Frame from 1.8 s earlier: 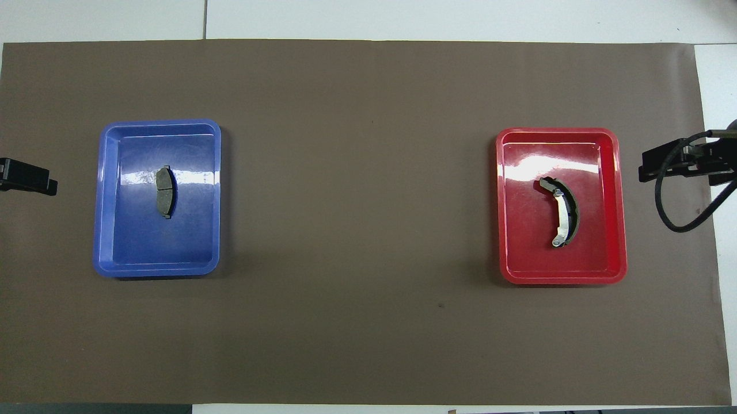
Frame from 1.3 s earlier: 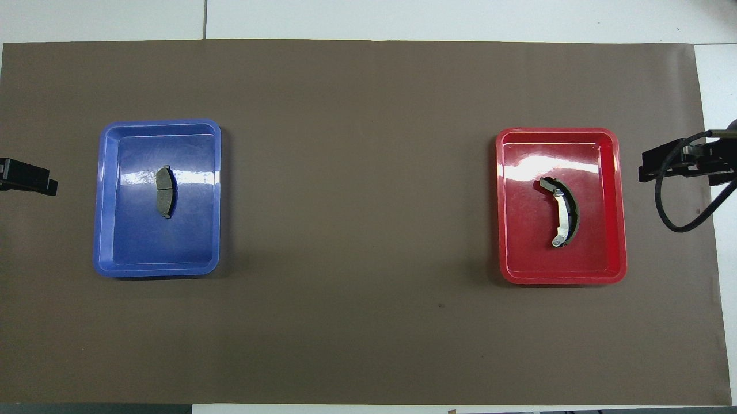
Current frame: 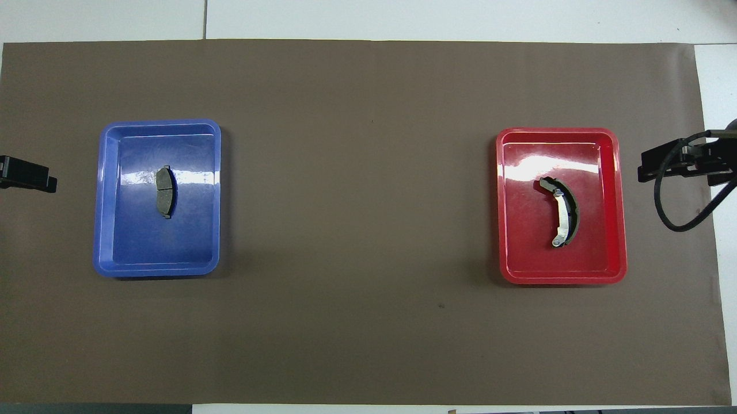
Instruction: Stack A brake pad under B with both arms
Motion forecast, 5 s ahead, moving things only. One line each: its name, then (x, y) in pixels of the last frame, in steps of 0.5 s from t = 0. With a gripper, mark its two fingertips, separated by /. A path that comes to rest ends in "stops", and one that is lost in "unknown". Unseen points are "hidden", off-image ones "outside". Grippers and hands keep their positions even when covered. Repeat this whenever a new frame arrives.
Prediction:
small dark brake pad: (165, 192) (165, 192) (165, 192) (165, 192) (165, 192) (159, 182) (171, 171) (260, 181) (324, 199) (342, 208) (343, 209)
robot's left gripper: (48, 185)/outside (77, 177)/(19, 175) (137, 182)/(90, 183) (173, 191)/(133, 193) (183, 189)/(147, 193) (170, 187)/(154, 189) (175, 163)/(156, 163) (284, 178)/(266, 177) (340, 196)/(323, 197) (353, 205)/(336, 205) (353, 197)/(319, 197)
robot's right gripper: (710, 178)/(644, 174) (710, 178)/(644, 174) (710, 178)/(644, 174) (710, 178)/(644, 174) (713, 177)/(646, 174) (725, 173)/(658, 167) (685, 168)/(624, 165) (594, 184)/(549, 186) (581, 198)/(542, 201) (574, 200)/(544, 204) (568, 202)/(551, 204)

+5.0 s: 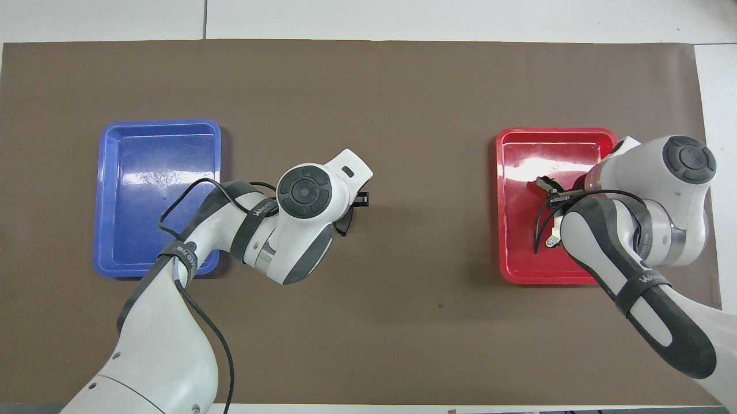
curved brake shoe: (557, 210) (510, 192) (418, 189) hidden hidden hidden hidden hidden hidden (344, 209) (344, 209)
robot's left gripper: (354, 199)/(323, 200) (279, 172)/(234, 173) (148, 163)/(97, 158) (64, 188)/(6, 184) (47, 196)/outside (40, 195)/outside (42, 195)/outside (40, 190)/outside stops
robot's right gripper: (567, 203)/(550, 205) (532, 177)/(514, 182) (430, 178)/(413, 182) (379, 193)/(361, 195) (365, 205)/(348, 207) (362, 199)/(345, 201) (361, 198)/(344, 200) (361, 199)/(343, 201) (374, 193)/(334, 198) (465, 145)/(420, 143) (577, 150)/(527, 142)

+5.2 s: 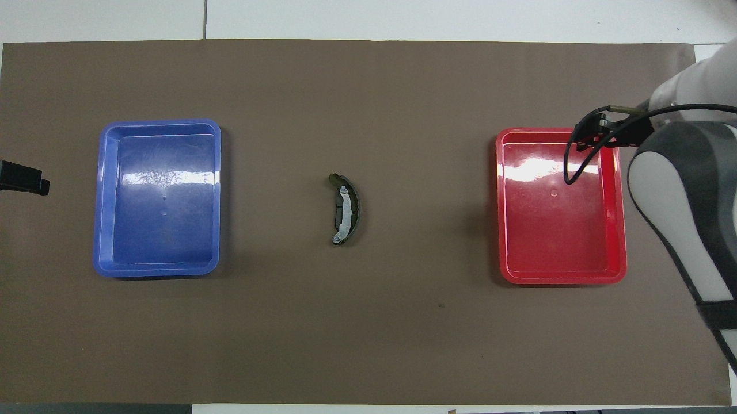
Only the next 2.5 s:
robot's right gripper: (637, 154)/(581, 145) (725, 186)/(657, 177) (710, 183)/(642, 177) (733, 182)/(666, 176) (724, 182)/(657, 178) (716, 180)/(648, 178)

